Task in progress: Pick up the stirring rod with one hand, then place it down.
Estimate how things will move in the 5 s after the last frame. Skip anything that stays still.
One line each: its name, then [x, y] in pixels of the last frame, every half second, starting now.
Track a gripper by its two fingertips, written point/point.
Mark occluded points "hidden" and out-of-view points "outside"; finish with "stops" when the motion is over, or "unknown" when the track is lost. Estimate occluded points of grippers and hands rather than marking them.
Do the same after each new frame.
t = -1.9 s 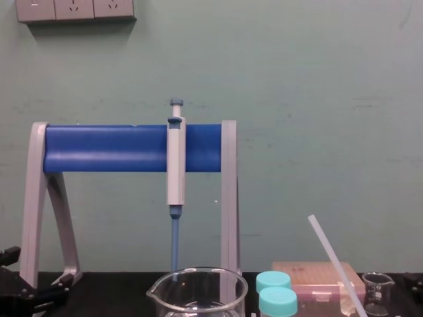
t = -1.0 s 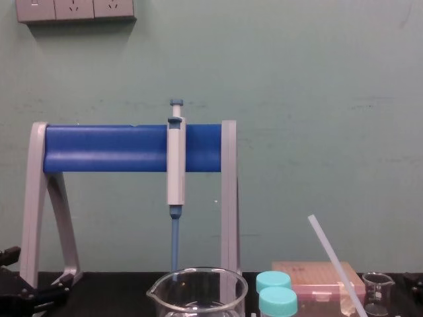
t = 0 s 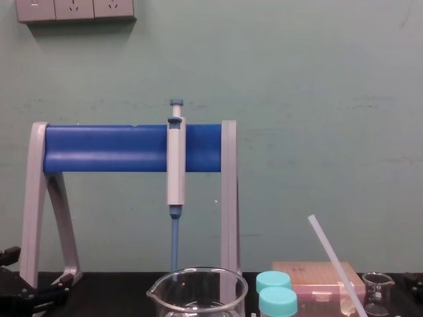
right black gripper: [405, 279]/[422, 256] [394, 258]/[422, 231] [382, 237]/[422, 206] [359, 227]/[406, 190] [319, 234]/[364, 188] [312, 248]/[354, 205] [306, 261]/[345, 222] [301, 272]/[338, 236] [301, 273]/[338, 238] [305, 267]/[333, 240] [315, 259]/[327, 247]

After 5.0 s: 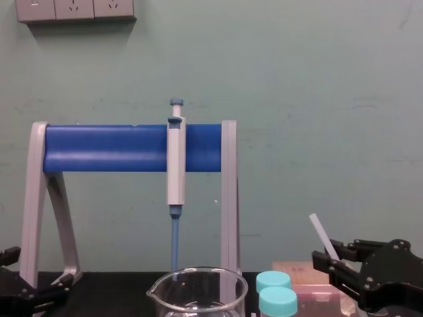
white stirring rod: [355, 297] [357, 295] [359, 292] [369, 263] [381, 227] [394, 192] [403, 190] stops
right black gripper: [315, 259]/[327, 247] [320, 256]/[326, 250] [322, 252]/[328, 246] [337, 221]/[343, 216] [354, 184]/[361, 178] [371, 146]/[379, 141] [381, 144]/[390, 139] stops

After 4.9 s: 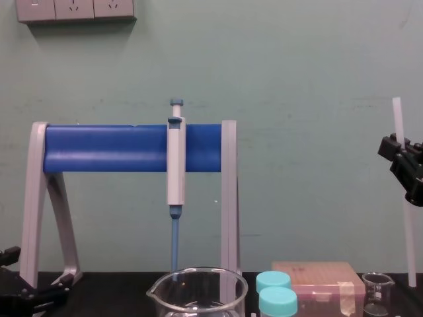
white stirring rod: [405, 192] [405, 192] [405, 192] [405, 192] [405, 193] [391, 201] [374, 220] [364, 241] [362, 266] [359, 291] [358, 290]
right black gripper: [383, 145]/[391, 140] [383, 145]/[391, 140] [383, 145]/[391, 140] [383, 145]/[391, 140] [382, 147]/[391, 141] [366, 155]/[375, 149] [349, 174]/[357, 168] [337, 196]/[345, 190] [331, 222]/[338, 216] [326, 248]/[332, 242] [325, 247]/[331, 242]

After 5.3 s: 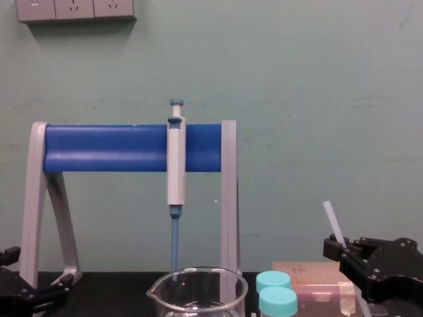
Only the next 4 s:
white stirring rod: [358, 289] [355, 297] stops
right black gripper: [325, 247]/[331, 241] [315, 252]/[335, 236] [307, 257]/[342, 231] [322, 238]/[363, 212] [342, 212]/[388, 190] [362, 187]/[412, 167] [379, 222]/[422, 197] [381, 239]/[422, 214] [379, 248]/[422, 224]

